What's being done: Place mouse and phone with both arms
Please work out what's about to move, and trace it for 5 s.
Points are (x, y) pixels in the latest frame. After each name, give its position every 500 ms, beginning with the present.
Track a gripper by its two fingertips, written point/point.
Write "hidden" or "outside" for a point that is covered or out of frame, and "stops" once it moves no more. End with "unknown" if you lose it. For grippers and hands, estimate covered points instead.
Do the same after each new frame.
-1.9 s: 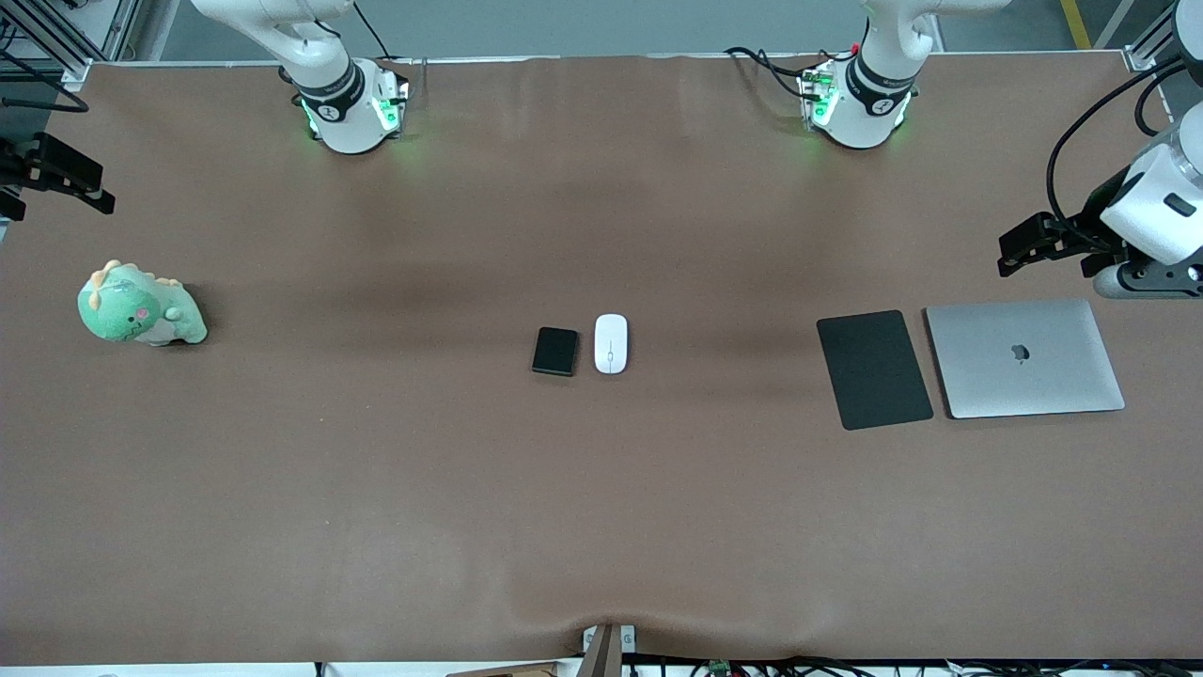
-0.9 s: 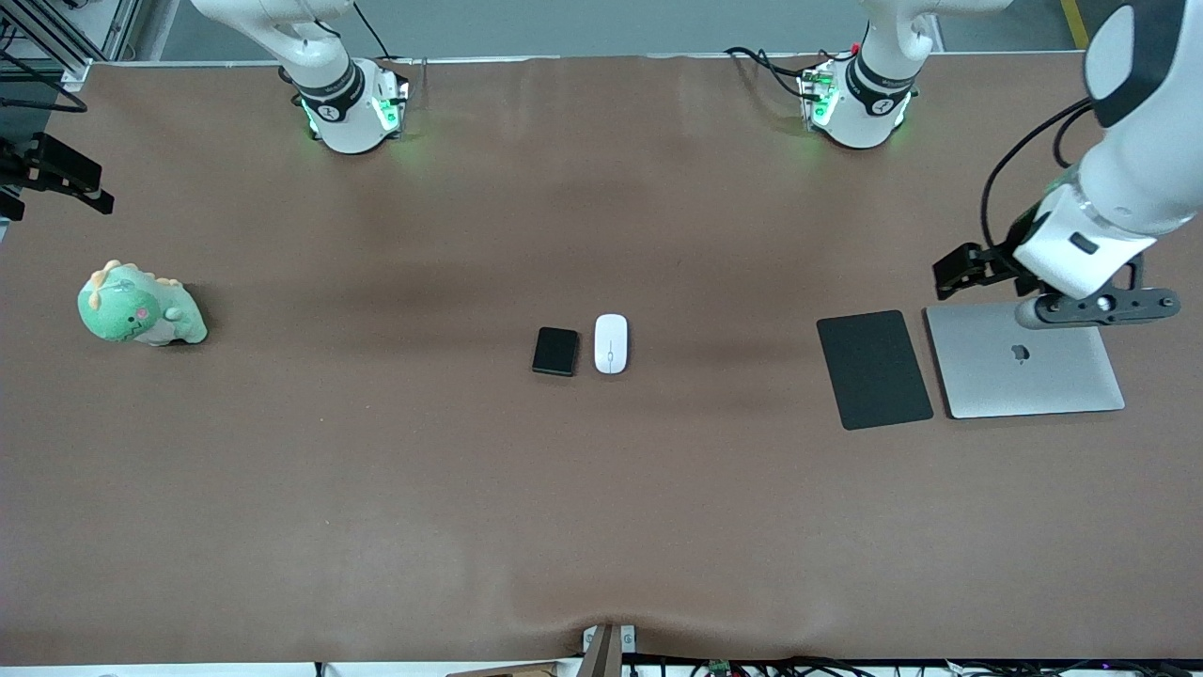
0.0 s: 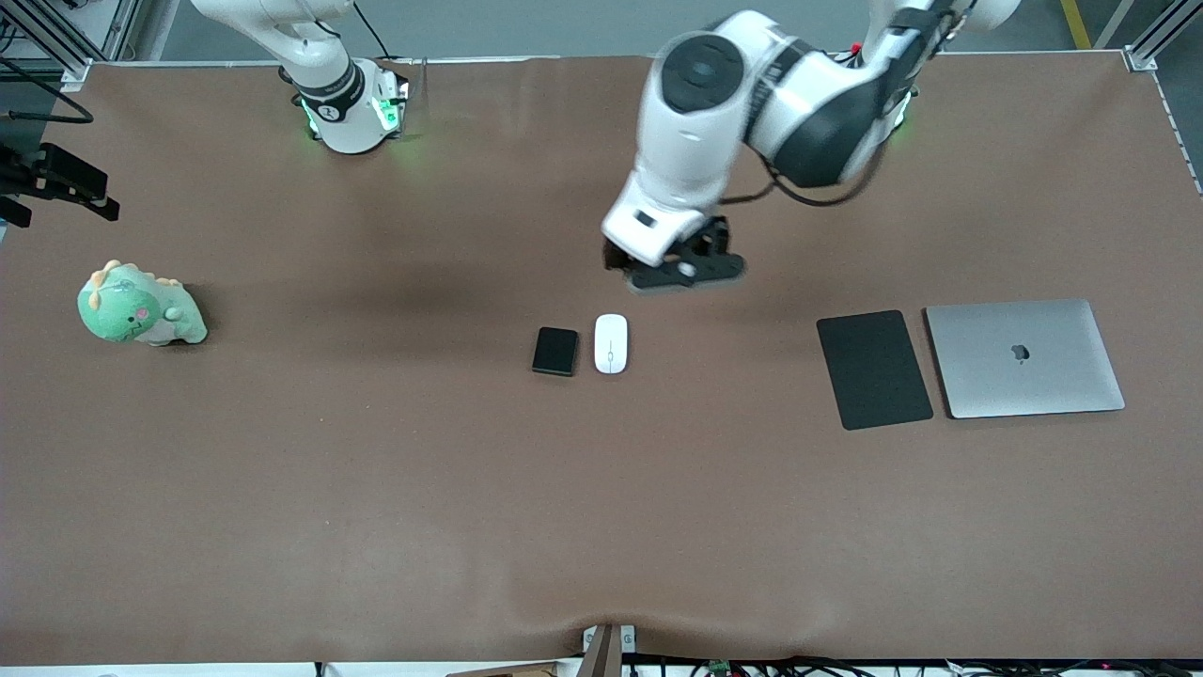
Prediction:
white computer mouse: (611, 342) (611, 342) (611, 342) (611, 342) (611, 342) (611, 343) (609, 351) (690, 356) (840, 357) (933, 355) (882, 355)
robot's left gripper: (627, 274)/(691, 267) (583, 272)/(642, 268) (592, 316)/(643, 314) (591, 330)/(639, 329) (595, 339)/(641, 341) (596, 342)/(635, 344) (594, 352)/(625, 353) (632, 343)/(668, 340) (851, 350)/(889, 347) (903, 348)/(936, 344) (861, 353)/(891, 350)
robot's right gripper: (34, 221)/(115, 214) (47, 233)/(126, 226) (48, 236)/(128, 229) (84, 255)/(159, 247) (98, 260)/(172, 252) (149, 270)/(217, 264) (191, 280)/(257, 278) (268, 306)/(332, 308) (337, 321)/(397, 327) (401, 340)/(459, 344) (444, 350)/(500, 353)

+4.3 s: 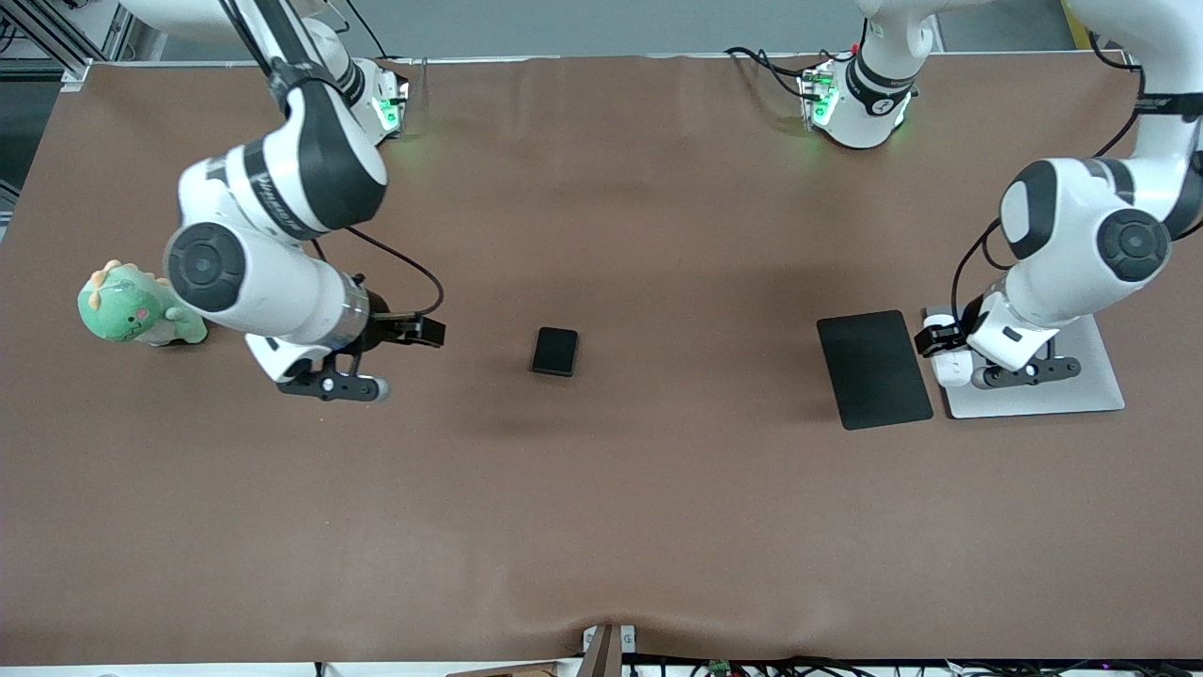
white computer mouse: (951, 355) (900, 355) (874, 359) stops
small black phone: (554, 352) (554, 352) (554, 352) (554, 352) (554, 352) (554, 352) (554, 352) (554, 352) (554, 352) (544, 359) (509, 367)
robot's left gripper: (925, 352)/(960, 348) (875, 348)/(907, 344) (852, 359)/(882, 357) (860, 364)/(893, 364) (886, 373)/(938, 371) (942, 318)/(1007, 315) (993, 237)/(1067, 237) (995, 233)/(1070, 235) (994, 236)/(1068, 238) (1002, 240)/(1076, 241) (994, 248)/(1068, 250)
robot's right gripper: (378, 335)/(437, 339) (430, 347)/(486, 351) (471, 352)/(524, 355) (502, 362)/(553, 367) (525, 360)/(573, 363) (525, 356)/(572, 360) (533, 355)/(578, 359) (532, 355)/(579, 361) (539, 353)/(581, 357) (531, 357)/(570, 362) (492, 364)/(532, 374)

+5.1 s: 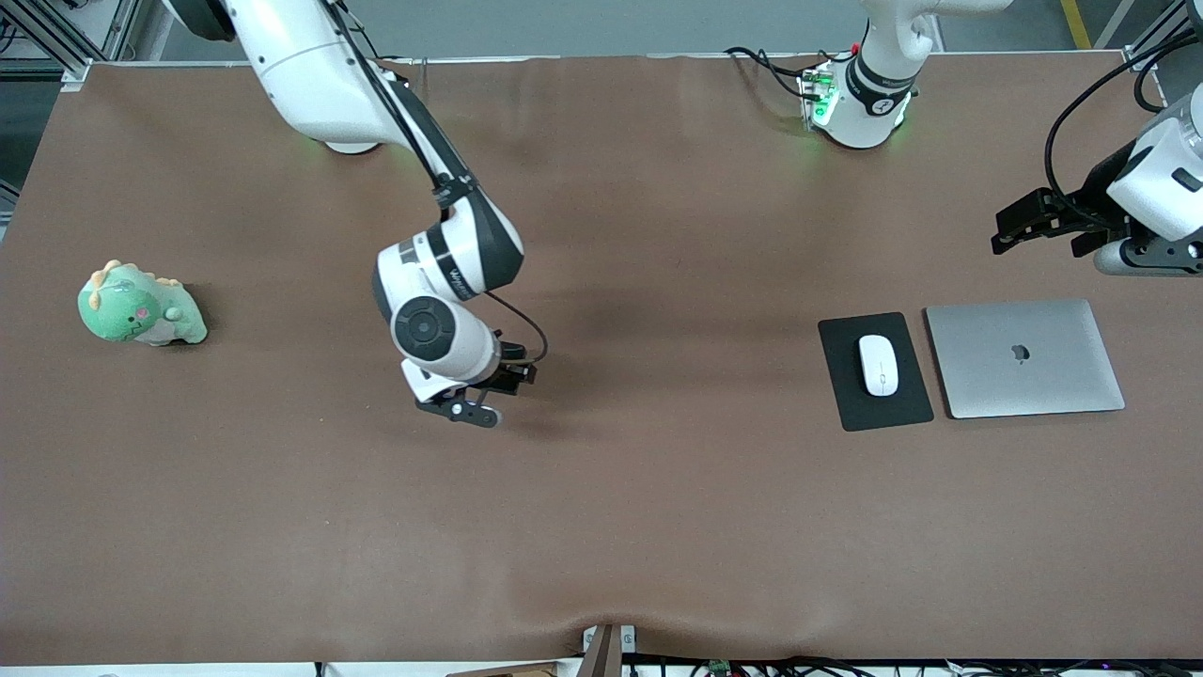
small black phone: (500, 369) (415, 365) (350, 355) (293, 345) (284, 339) (274, 333) stops
robot's left gripper: (997, 248)/(1071, 250) (1005, 249)/(1081, 250) (1016, 249)/(1095, 250) stops
robot's right gripper: (481, 364)/(522, 374) (396, 363)/(437, 371) (327, 347)/(369, 352) (273, 347)/(314, 348) (264, 338)/(303, 340) (253, 335)/(290, 336) (251, 335)/(297, 336) (214, 344)/(264, 342) (155, 340)/(213, 335) (75, 326)/(143, 306) (37, 272)/(115, 262)

